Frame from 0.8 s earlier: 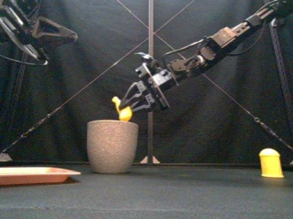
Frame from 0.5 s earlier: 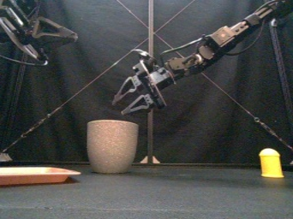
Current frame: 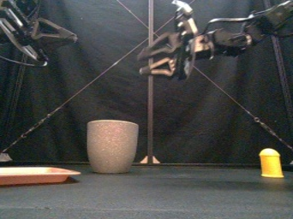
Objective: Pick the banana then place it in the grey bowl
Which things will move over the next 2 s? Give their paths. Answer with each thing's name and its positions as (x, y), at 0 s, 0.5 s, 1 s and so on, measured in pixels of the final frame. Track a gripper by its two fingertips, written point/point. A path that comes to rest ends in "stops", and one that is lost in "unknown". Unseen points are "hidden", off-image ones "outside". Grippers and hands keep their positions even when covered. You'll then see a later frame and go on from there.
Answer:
robot's right gripper: (139, 50)/(141, 70) (187, 25)/(179, 48) (190, 28)/(182, 51) (192, 33)/(184, 55) (192, 34)/(184, 56)

